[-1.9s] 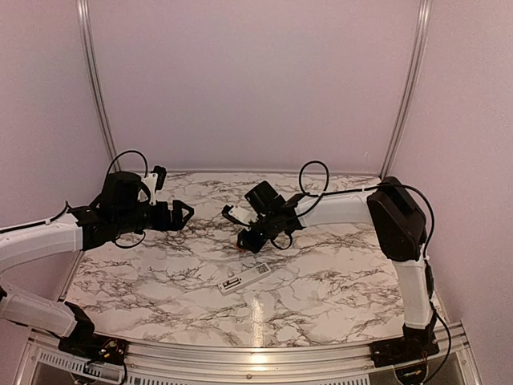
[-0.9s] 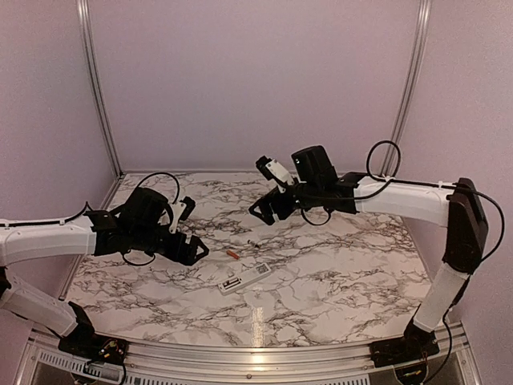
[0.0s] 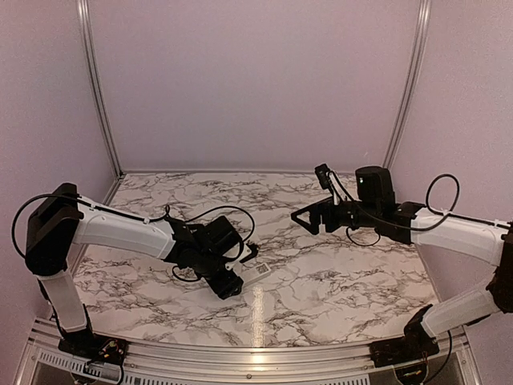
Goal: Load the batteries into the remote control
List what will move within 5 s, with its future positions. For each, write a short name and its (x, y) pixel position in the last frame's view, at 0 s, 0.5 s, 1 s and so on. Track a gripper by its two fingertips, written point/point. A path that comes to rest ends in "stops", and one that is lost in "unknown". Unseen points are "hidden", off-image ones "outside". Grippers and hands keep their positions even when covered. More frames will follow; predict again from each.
white remote control: (244, 278) (247, 277) (272, 250) (285, 236) (288, 234) (296, 234) (299, 237) (300, 238) (300, 238) (300, 238) (289, 248)
orange battery: hidden hidden hidden hidden hidden (236, 254) hidden hidden hidden hidden (249, 239)
robot's left gripper: (226, 276)/(239, 293) (231, 282)/(238, 290) (260, 260)/(270, 267) (272, 253)/(283, 259) (268, 250)/(286, 260) (228, 218)/(249, 241) (233, 235)/(237, 257) (238, 242)/(239, 258) (236, 253)/(236, 259) (238, 259)/(238, 261) (246, 231)/(248, 233)
robot's right gripper: (292, 216)/(312, 208) (305, 222)/(321, 221) (299, 225)/(310, 231) (286, 229)/(293, 235) (286, 227)/(288, 229) (300, 225)/(302, 226) (301, 229)/(302, 231) (301, 229)/(303, 231) (302, 229)/(303, 230) (301, 229)/(303, 231) (290, 240)/(292, 242)

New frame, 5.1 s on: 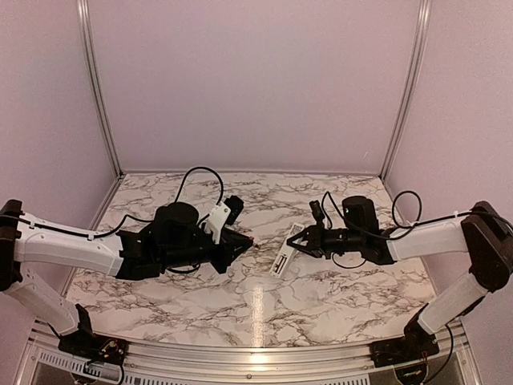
white remote control: (287, 250) (280, 260) (280, 258) (280, 257) (280, 255) (279, 254) (277, 254) (271, 252) (269, 252) (265, 260) (259, 273)
orange battery: (249, 239) (272, 261) (274, 262) (273, 261) (272, 261) (271, 263) (269, 265) (264, 265) (263, 266) (260, 276) (255, 290)
robot's left gripper: (248, 239)/(250, 241) (272, 261)/(274, 263) (275, 265)/(277, 267) (272, 261)/(274, 262) (271, 260)/(274, 262) (268, 257)/(274, 263) (260, 245)/(282, 264) (241, 244)/(258, 262) (237, 242)/(246, 270) (243, 261)/(245, 281) (250, 268)/(250, 281)
robot's right gripper: (288, 242)/(290, 244) (280, 250)/(282, 252) (280, 247)/(282, 250) (280, 246)/(282, 249) (279, 245)/(282, 248) (279, 244)/(282, 247) (278, 245)/(281, 247) (270, 240)/(272, 242) (268, 237)/(271, 239) (265, 249)/(266, 250) (255, 268)/(256, 269)

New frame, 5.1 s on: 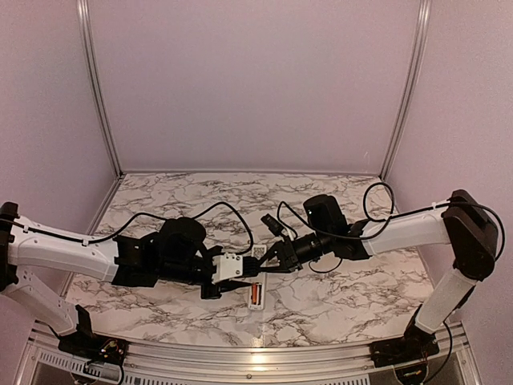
robot's left gripper: (250, 273)/(250, 285) (253, 277)/(253, 286) (255, 282)/(254, 289) (250, 287)/(249, 292) (249, 283)/(248, 293) (254, 281)/(253, 292) (258, 279)/(258, 287) (258, 285)/(258, 290) stops

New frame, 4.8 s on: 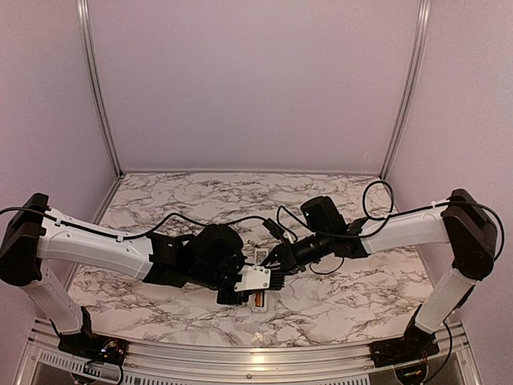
white remote control: (261, 280) (259, 273) (262, 264) (267, 254) (268, 250) (269, 248) (271, 248) (274, 253) (278, 255) (302, 241) (314, 239)
orange battery: (258, 298) (255, 291) (257, 282) (260, 272) (261, 267) (261, 265) (263, 265) (265, 270) (268, 272) (292, 251) (305, 249)
robot's left gripper: (261, 289)/(261, 291) (260, 281)/(259, 286) (250, 248)/(258, 277) (247, 247)/(262, 264) (255, 262)/(263, 267) (259, 260)/(268, 265) (265, 262)/(269, 265) (268, 268)/(271, 270) (271, 271)/(273, 273) (251, 235)/(265, 247) (241, 233)/(259, 243)
robot's right gripper: (257, 271)/(259, 272) (257, 265)/(259, 266) (259, 264)/(261, 265) (265, 247)/(266, 248) (267, 239)/(268, 240) (268, 237)/(269, 237) (269, 237)/(270, 237) (268, 238)/(269, 240) (269, 242)/(269, 243) (295, 223)/(295, 225) (311, 222)/(312, 223)

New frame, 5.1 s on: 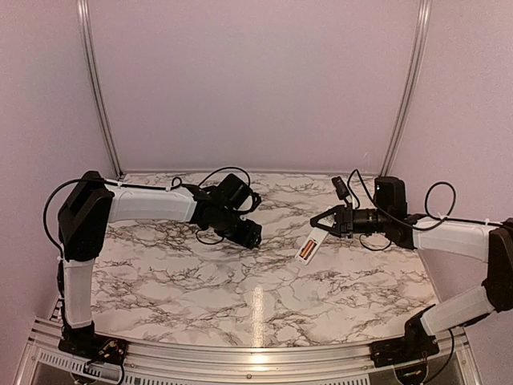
white remote control: (316, 239) (316, 239) (316, 239) (316, 241) (316, 243) (304, 250) (289, 253) (285, 253) (284, 255) stops
orange battery: (306, 249) (306, 249) (306, 249) (307, 250) (306, 253) (294, 259) (278, 262) (275, 261) (274, 263) (273, 264) hidden
orange battery: (253, 244) hidden hidden hidden (251, 249) (247, 253) (262, 253) (274, 260) stops
robot's left gripper: (240, 234)/(259, 242) (244, 235)/(260, 249) (253, 235)/(258, 254) (255, 236)/(257, 249) (248, 249)/(249, 251) (235, 249)/(236, 251) (261, 257)/(263, 259) (268, 263)/(271, 265) (271, 263)/(273, 265) stops
robot's right gripper: (312, 221)/(313, 223) (312, 222)/(312, 223) (312, 222)/(313, 223) (313, 224)/(313, 225) (311, 226)/(312, 227) (299, 239)/(300, 241) (284, 238)/(285, 241) (284, 234)/(285, 237) (282, 237)/(282, 240) stops

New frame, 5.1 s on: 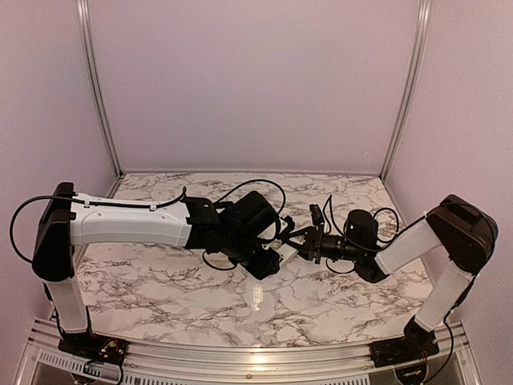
white remote control: (283, 257) (283, 257) (284, 262) (285, 266) (282, 270) (280, 273) (278, 275) (278, 278) (279, 279) (277, 276) (274, 272)
orange battery: hidden (272, 266) (273, 272) (273, 277) (271, 283) hidden hidden hidden hidden hidden (266, 286)
orange battery: (277, 263) (272, 268) (274, 275) (276, 281) (273, 286) hidden hidden hidden hidden hidden (271, 288)
robot's left gripper: (270, 265)/(276, 270) (262, 243)/(281, 258) (243, 241)/(251, 273) (263, 273)/(261, 294) (275, 288)/(273, 298) (273, 291)/(271, 301) (272, 294)/(270, 302) (273, 297)/(272, 301) (278, 296)/(278, 299) (277, 288)/(276, 291) (261, 259)/(264, 287)
robot's right gripper: (282, 238)/(283, 241) (281, 240)/(282, 243) (281, 246)/(281, 249) (278, 250)/(277, 253) (275, 255)/(275, 259) (274, 257)/(273, 260) (271, 259)/(270, 262) (270, 261)/(269, 264) (270, 265)/(270, 268) (269, 265)/(270, 268) (265, 250)/(266, 253)

